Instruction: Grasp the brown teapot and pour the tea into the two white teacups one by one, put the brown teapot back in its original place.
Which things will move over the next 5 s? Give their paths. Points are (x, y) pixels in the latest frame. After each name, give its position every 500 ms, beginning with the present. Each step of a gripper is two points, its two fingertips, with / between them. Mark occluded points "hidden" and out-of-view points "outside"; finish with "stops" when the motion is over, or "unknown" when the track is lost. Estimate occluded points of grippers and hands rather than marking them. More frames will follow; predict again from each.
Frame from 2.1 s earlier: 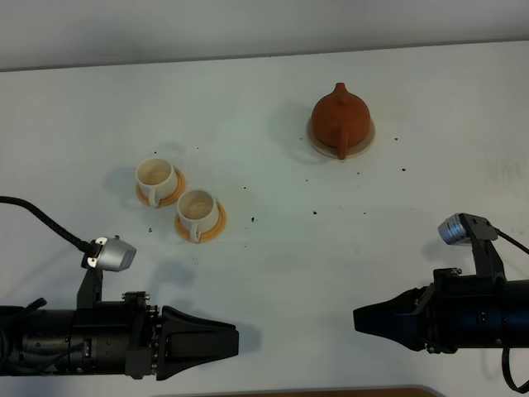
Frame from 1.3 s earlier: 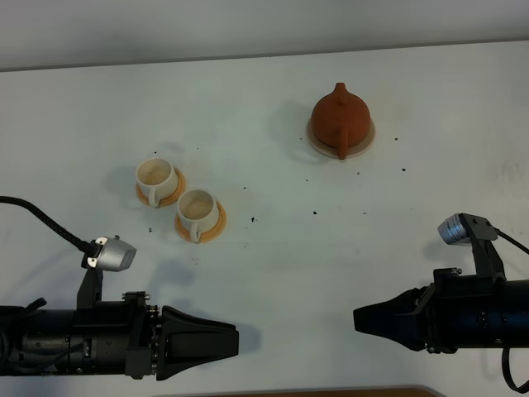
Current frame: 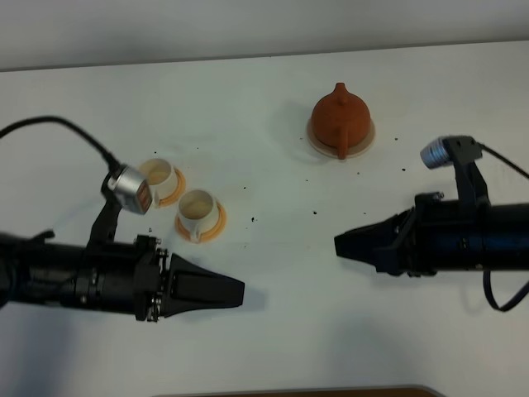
right gripper: (337, 251)/(336, 240) (341, 227)/(339, 216) (346, 203)/(343, 192) (348, 190)/(345, 179) (348, 191)/(345, 179) (348, 191)/(345, 179) (347, 167)/(345, 155) (347, 129)/(346, 118) (372, 120)/(391, 117) (331, 114)/(352, 113) (328, 128)/(352, 126)

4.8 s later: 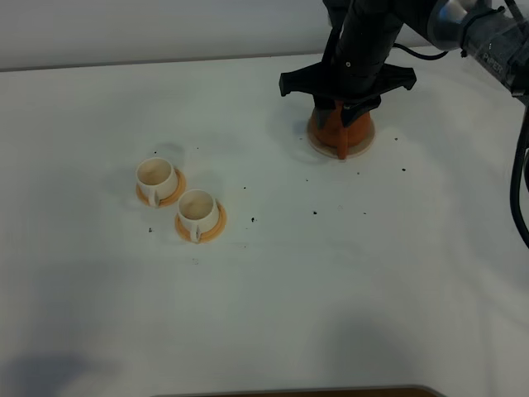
brown teapot: (341, 120) (341, 120) (341, 120) (341, 120) (341, 120) (341, 120) (341, 120) (339, 117) (338, 114) (330, 100) (234, 84)
right gripper: (321, 126)/(345, 125) (335, 132)/(359, 129) (336, 138)/(361, 135) (333, 135)/(358, 133) (334, 137)/(359, 134) (337, 140)/(361, 137) (337, 145)/(360, 141) (343, 142)/(355, 140) (345, 138)/(355, 136) (341, 126)/(352, 123) (260, 111)/(267, 105)

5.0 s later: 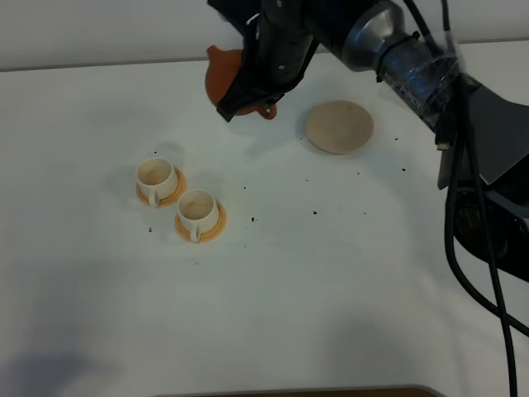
brown teapot: (236, 82) (220, 107) (205, 132) (191, 155) (189, 155) (190, 152) (192, 149) (193, 144) (193, 139) (196, 136) (197, 134)
right gripper: (261, 110)/(269, 103) (247, 128)/(252, 120) (232, 145)/(235, 137) (218, 160)/(219, 151) (219, 157)/(219, 148) (222, 152)/(221, 142) (225, 146)/(223, 136) (226, 135)/(223, 125) (226, 127)/(221, 117) (227, 121)/(222, 111) (228, 116)/(223, 107)

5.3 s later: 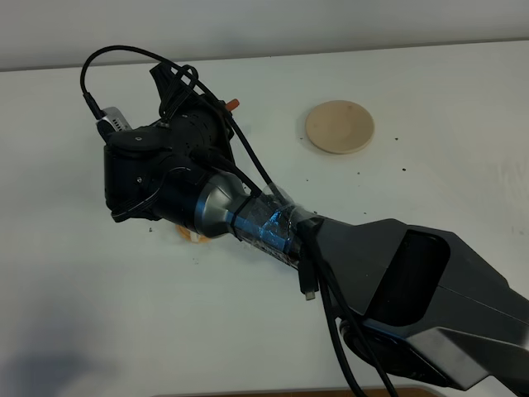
brown teapot: (198, 133) (197, 129) (197, 128) (197, 128) (195, 129) hidden hidden hidden hidden hidden (187, 112)
right gripper: (229, 113)/(223, 104) (223, 111)/(216, 102) (222, 110)/(214, 102) (222, 109)/(214, 101) (219, 111)/(212, 103) (219, 120)/(213, 111) (220, 130)/(216, 122) (221, 141)/(219, 132) (220, 135)/(220, 127) (219, 129)/(221, 121) (229, 133)/(233, 125)

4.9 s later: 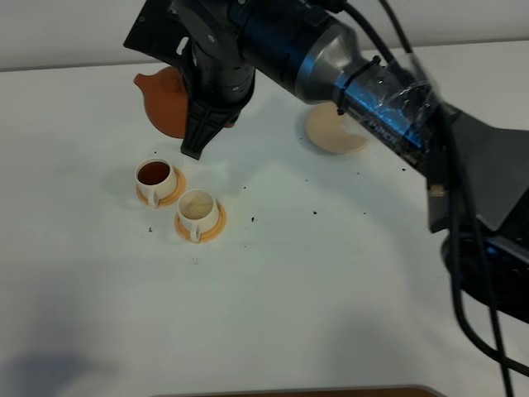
brown teapot: (176, 102) (244, 168) (236, 177) (238, 181) (239, 184) (241, 183) (241, 176) (236, 171) (233, 164) (232, 158) (232, 153)
right gripper: (218, 124)/(222, 116) (284, 181)/(288, 173) (275, 188)/(277, 179) (275, 186)/(275, 176) (275, 185)/(273, 174) (276, 178)/(271, 168) (274, 166)/(268, 156) (265, 159)/(258, 151) (260, 150)/(252, 141) (257, 142)/(248, 134) (255, 136)/(245, 129)

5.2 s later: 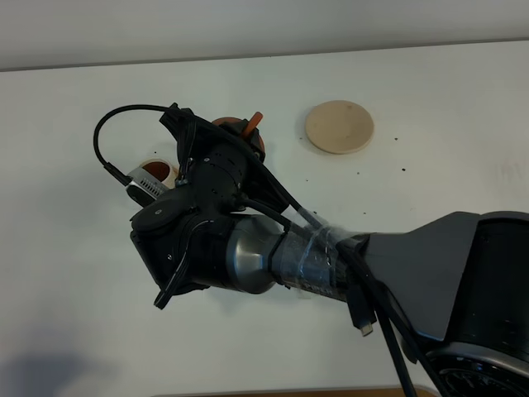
brown teapot: (231, 151) (228, 149) (227, 147) (226, 145) (225, 145) (226, 154) (231, 171) (239, 189) (232, 188) (249, 138) (292, 86)
right gripper: (254, 134)/(244, 127) (249, 131)/(238, 125) (247, 128)/(236, 122) (245, 126)/(234, 120) (244, 125)/(233, 119) (245, 135)/(235, 129) (257, 161)/(250, 154) (276, 193)/(275, 185) (273, 204)/(276, 194) (284, 162)/(290, 154) (319, 116)/(326, 108)

